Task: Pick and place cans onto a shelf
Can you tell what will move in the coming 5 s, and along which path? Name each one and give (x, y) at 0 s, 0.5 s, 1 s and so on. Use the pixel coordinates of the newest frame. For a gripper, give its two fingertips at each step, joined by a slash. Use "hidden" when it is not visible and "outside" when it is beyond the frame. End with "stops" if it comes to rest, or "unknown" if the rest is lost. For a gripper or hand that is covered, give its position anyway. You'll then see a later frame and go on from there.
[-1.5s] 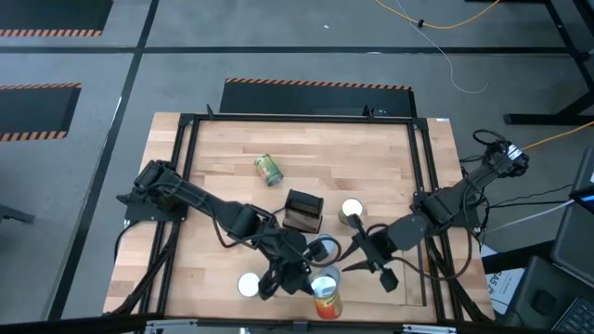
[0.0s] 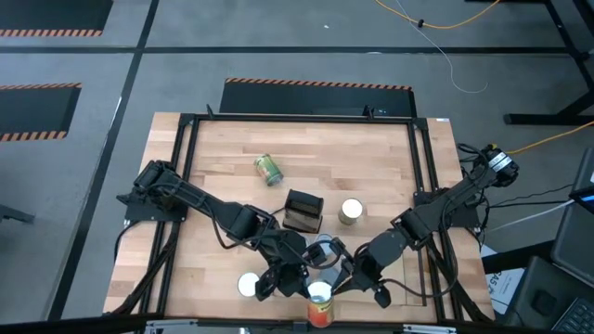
red and yellow can: (320, 304) (320, 304) (319, 303) (320, 297) (320, 290) (321, 289) (324, 286) (324, 284) (322, 282) (322, 280) (325, 277)
robot's left gripper: (309, 297)/(309, 297) (309, 297)/(309, 297) (309, 295)/(309, 295) (311, 283)/(311, 283) (312, 277)/(312, 277) (312, 277)/(312, 277) (312, 276)/(312, 276) (313, 275)/(313, 275) (314, 274)/(314, 274) (315, 273)/(313, 275) (318, 268)/(315, 271)
robot's right gripper: (334, 294)/(332, 292) (333, 293)/(332, 292) (333, 292)/(333, 292) (331, 280)/(331, 280) (333, 277)/(333, 277) (333, 278)/(333, 277) (336, 282)/(330, 274) (335, 280)/(331, 275) (334, 278)/(334, 278) stops

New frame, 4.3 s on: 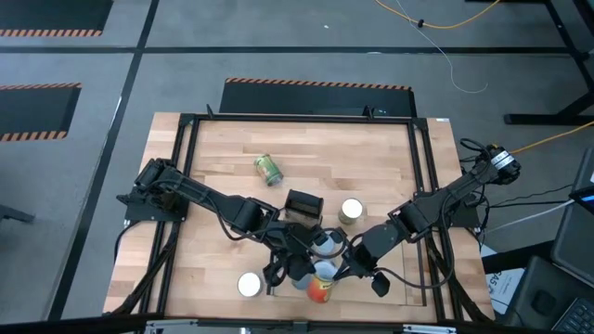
red and yellow can: (322, 281) (322, 279) (329, 273) (338, 269) (353, 257) (354, 253) (355, 249) stops
robot's left gripper: (315, 273)/(313, 274) (316, 271)/(313, 274) (323, 262)/(320, 265) (326, 261)/(322, 265) (326, 261)/(323, 265) (326, 261)/(323, 265) (326, 261)/(323, 265) (326, 261)/(323, 265) (326, 261)/(323, 265) (326, 261)/(323, 265) (315, 249)/(313, 254)
robot's right gripper: (334, 278)/(334, 278) (334, 277)/(334, 277) (343, 271)/(343, 271) (350, 270)/(350, 270) (363, 258)/(363, 258) (363, 244)/(363, 244) (360, 252)/(360, 252) (362, 256)/(362, 256) (363, 259)/(362, 256) stops

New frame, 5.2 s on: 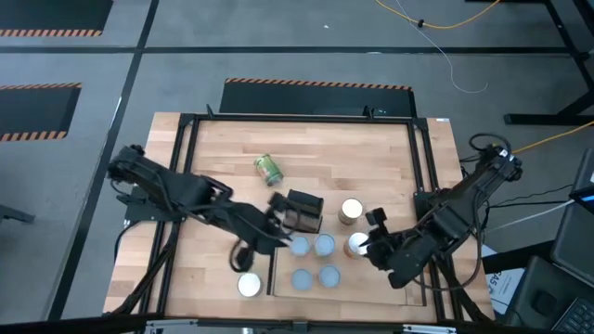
olive-label can: (350, 212) (350, 212) (350, 212) (350, 212) (350, 212) (350, 211) (349, 210) (353, 206) (373, 215) (379, 227) (382, 239)
robot's left gripper: (293, 241)/(290, 246) (258, 254)/(257, 259) (254, 260)/(253, 265) (258, 250)/(258, 255) stops
robot's right gripper: (364, 255)/(360, 246) (367, 252)/(364, 243) (370, 227)/(369, 219) (366, 204)/(366, 197) (355, 196)/(357, 189) (355, 202)/(356, 196) (354, 200)/(354, 199) (355, 195)/(355, 195) (377, 200)/(377, 200) (389, 223)/(389, 223) (387, 234)/(387, 234)

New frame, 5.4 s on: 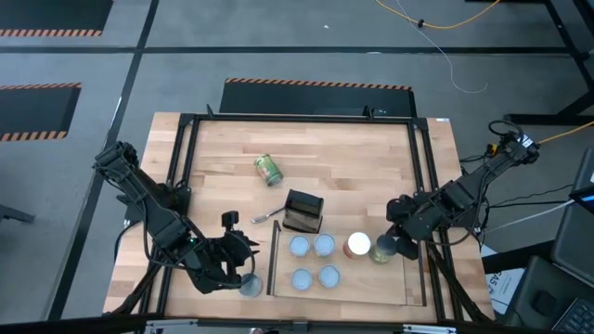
robot's left gripper: (260, 246)/(260, 251) (260, 246)/(260, 251) (260, 245)/(261, 249) (267, 214)/(267, 219) (237, 146)/(238, 150) (245, 162)/(246, 165) (253, 156)/(254, 158) (254, 160)/(255, 163) (259, 163)/(260, 165) (261, 165)/(261, 167) (265, 152)/(266, 154)

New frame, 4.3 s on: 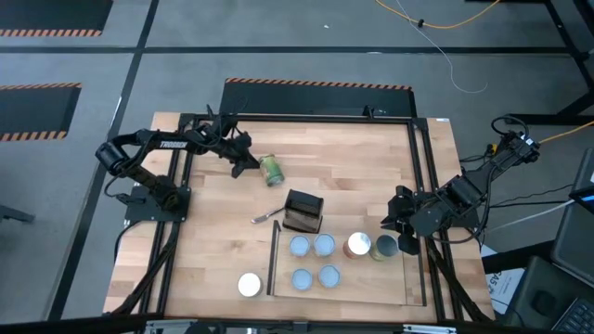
robot's left gripper: (260, 165)/(260, 167) (266, 156)/(266, 158) (264, 149)/(265, 151) (262, 146)/(265, 151) (263, 151)/(264, 157) (262, 154)/(263, 159) (264, 158)/(265, 163) (264, 165)/(265, 171) (266, 169)/(266, 175) stops

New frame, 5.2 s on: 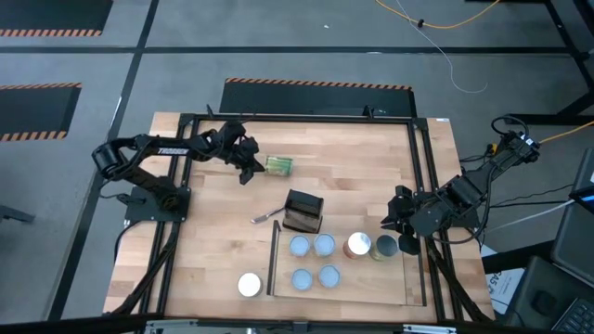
green can: (278, 166) (257, 167) (236, 183) (215, 211) (211, 221) (211, 226) stops
robot's left gripper: (266, 170)/(266, 170) (245, 171)/(245, 171) (224, 186)/(224, 186) (214, 220)/(214, 220) (211, 236)/(211, 236) (213, 236)/(215, 239) (214, 234)/(216, 237) (214, 232)/(215, 237) (205, 245)/(205, 250) (205, 236)/(205, 241) (208, 234)/(208, 239)

